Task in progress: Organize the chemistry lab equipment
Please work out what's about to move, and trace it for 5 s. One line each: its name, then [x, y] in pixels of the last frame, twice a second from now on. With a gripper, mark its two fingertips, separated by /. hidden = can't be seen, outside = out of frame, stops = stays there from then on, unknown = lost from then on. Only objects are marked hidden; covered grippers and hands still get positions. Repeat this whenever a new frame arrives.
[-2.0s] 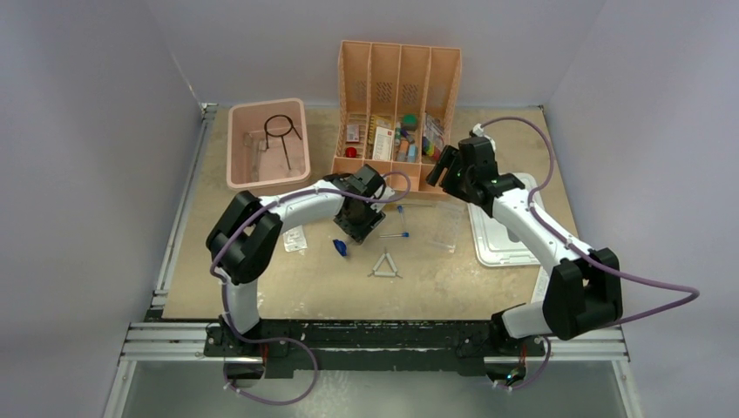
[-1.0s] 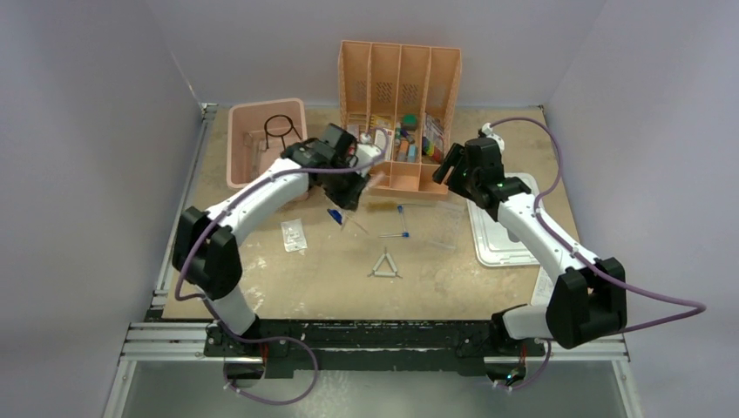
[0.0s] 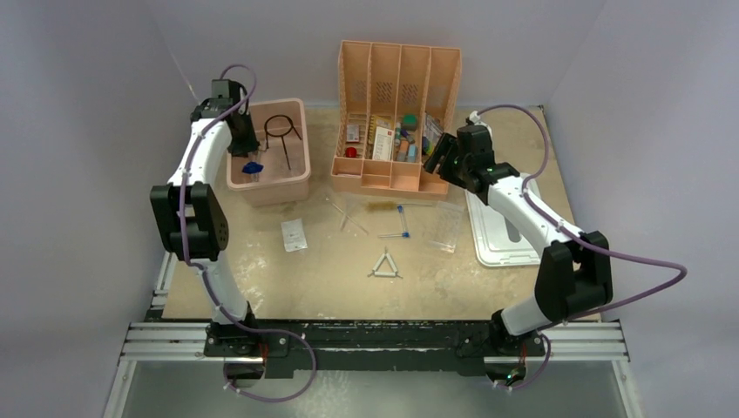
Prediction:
metal tweezers: [345, 214] [345, 214] [345, 214] [345, 214] [345, 214] [345, 214] hidden hidden hidden [323, 190] [293, 177]
robot's left gripper: [249, 154]/[256, 152] [256, 167]/[263, 166] [254, 170]/[260, 170] [251, 164]/[265, 164] [277, 138]/[296, 138] [338, 183]/[355, 187] [341, 211]/[352, 214] [345, 218]/[351, 221] [345, 217]/[347, 218] [321, 168]/[323, 168] [284, 166]/[286, 166]
robot's right gripper: [426, 165]/[446, 174] [423, 159]/[443, 168] [426, 160]/[445, 168] [426, 154]/[447, 161] [425, 153]/[446, 159] [425, 157]/[445, 163] [427, 162]/[447, 168] [427, 163]/[447, 169] [427, 162]/[447, 169] [427, 162]/[447, 169] [423, 166]/[442, 172]

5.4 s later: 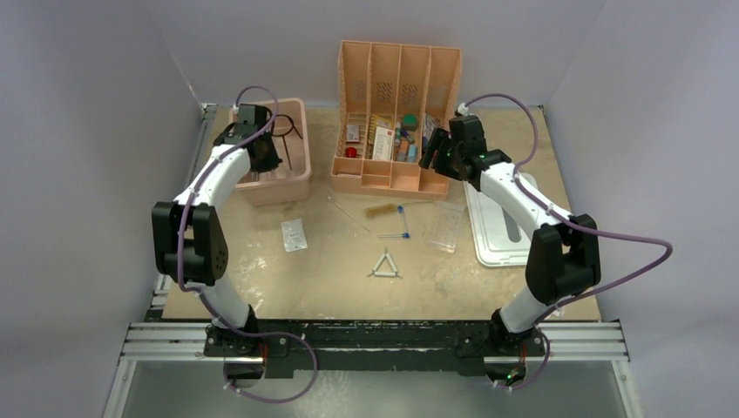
robot's left gripper: [272, 168]/[274, 167] [274, 175]/[276, 174] [272, 172]/[282, 169] [290, 145]/[308, 140] [327, 184]/[343, 178] [329, 200]/[343, 192] [331, 207]/[343, 200] [339, 208]/[348, 203] [338, 207]/[340, 207] [342, 201]/[344, 200] [360, 166]/[362, 165]
robot's right gripper: [421, 162]/[441, 169] [421, 163]/[440, 170] [420, 162]/[440, 168] [422, 164]/[442, 170] [426, 172]/[446, 178] [426, 173]/[447, 179] stops

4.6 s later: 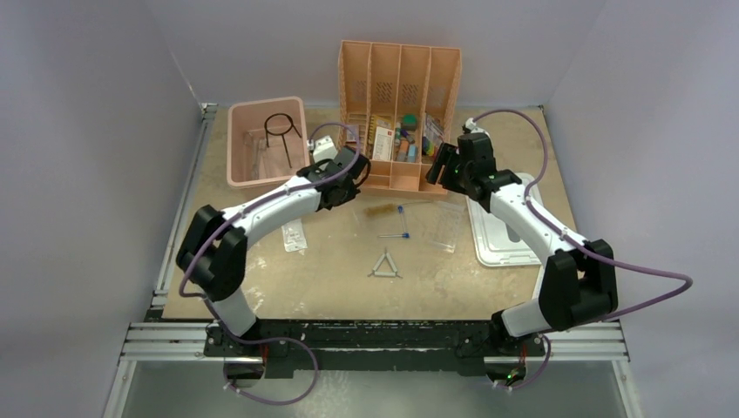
thin glass rod: [345, 204] hidden hidden hidden [256, 150] [255, 154] [252, 157] hidden hidden hidden [252, 157]
robot's left gripper: [343, 193]/[345, 192] [362, 158]/[364, 157] [299, 125]/[301, 125] [250, 116]/[252, 116] [251, 144]/[253, 144] [253, 155]/[255, 155] [250, 158]/[254, 158] [248, 152]/[256, 151] [255, 121]/[277, 118] [319, 139]/[341, 140] [375, 191]/[387, 196]
robot's right gripper: [428, 175]/[448, 182] [430, 177]/[450, 183] [430, 168]/[451, 175] [428, 161]/[449, 166] [428, 159]/[448, 164] [428, 159]/[448, 165] [428, 158]/[448, 164] [428, 157]/[448, 164] [421, 160]/[443, 164] [396, 178]/[418, 177] [413, 188]/[431, 191]

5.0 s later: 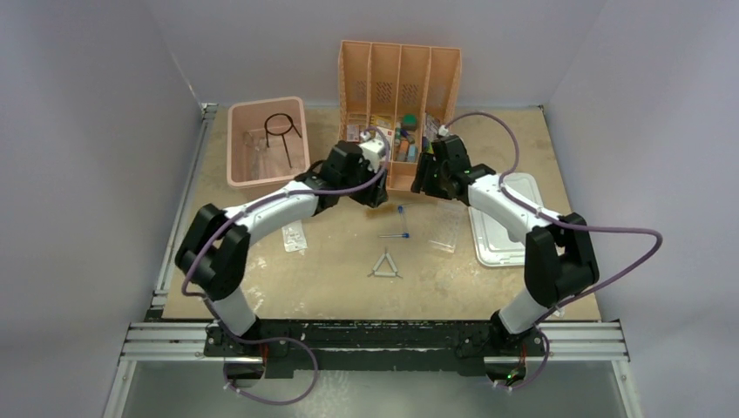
test tube brush: [397, 207] [397, 207] [396, 208] [389, 210] [379, 217] [378, 220] [376, 222] [375, 224] [373, 226] [366, 227] [344, 199]
robot's left gripper: [376, 191]/[387, 197] [398, 200]/[402, 204] [396, 202]/[398, 204] [390, 204]/[392, 207] [377, 200]/[381, 204] [380, 204]/[384, 208] [377, 213]/[380, 217] [377, 206]/[382, 209] [376, 216]/[382, 220] [369, 218]/[371, 219] [365, 210]/[366, 211]
robot's right gripper: [413, 187]/[431, 191] [437, 186]/[451, 191] [441, 186]/[455, 192] [447, 180]/[461, 187] [447, 181]/[462, 188] [447, 181]/[462, 189] [447, 182]/[462, 189] [448, 182]/[463, 189] [449, 182]/[465, 189] [451, 183]/[467, 191] [456, 178]/[472, 186]

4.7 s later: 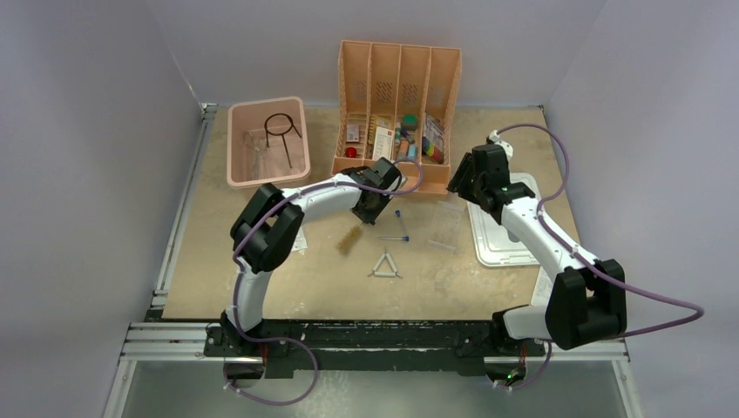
test tube brush: [361, 226] [328, 175] [297, 145] [267, 149] [247, 152] [246, 154] [246, 156] hidden hidden hidden hidden
white clay triangle: [385, 267] [385, 267] [385, 267] [385, 267] [385, 267] [385, 267] [385, 267] [385, 267] [384, 267] [383, 267] [375, 228]
robot's left gripper: [366, 219]/[367, 220] [356, 180]/[357, 181] [277, 117]/[279, 117] [247, 132]/[248, 132] [243, 145]/[248, 145] [248, 127]/[258, 127] [236, 140]/[263, 130] [242, 184]/[267, 173] [262, 179]/[285, 170] [276, 178]/[298, 173] [285, 179]/[306, 174]
robot's right gripper: [451, 183]/[467, 191] [457, 177]/[473, 184] [455, 179]/[471, 186] [452, 174]/[468, 181] [453, 163]/[470, 170] [449, 162]/[467, 168] [416, 162]/[437, 164] [384, 206]/[405, 199] [382, 257]/[394, 249] [387, 258]/[388, 257] [377, 231]/[377, 231]

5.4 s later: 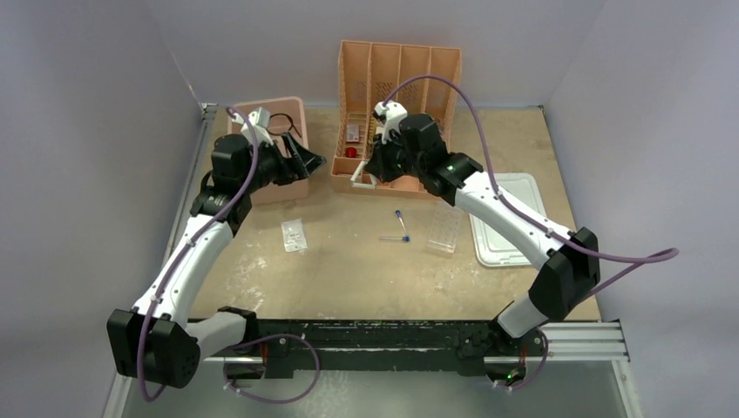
white clay triangle: [365, 176] [356, 167] [351, 161] [344, 154] [291, 146] [268, 161] [270, 169] stops
robot's left gripper: [305, 163]/[324, 159] [329, 164]/[340, 161] [340, 168]/[344, 167] [339, 159]/[340, 158] [292, 150]/[294, 150] [269, 160]/[271, 159] [280, 169]/[282, 169] [269, 175]/[271, 174] [269, 176]/[276, 172] [261, 156]/[281, 146] [254, 166]/[276, 155]
robot's right gripper: [368, 166]/[368, 166] [355, 153]/[355, 153] [351, 153]/[351, 153] [346, 154]/[356, 147] [349, 149]/[365, 142] [357, 149]/[373, 143] [361, 149]/[379, 143] [363, 150]/[381, 144] [363, 151]/[381, 144] [362, 151]/[380, 145] [361, 156]/[378, 151]

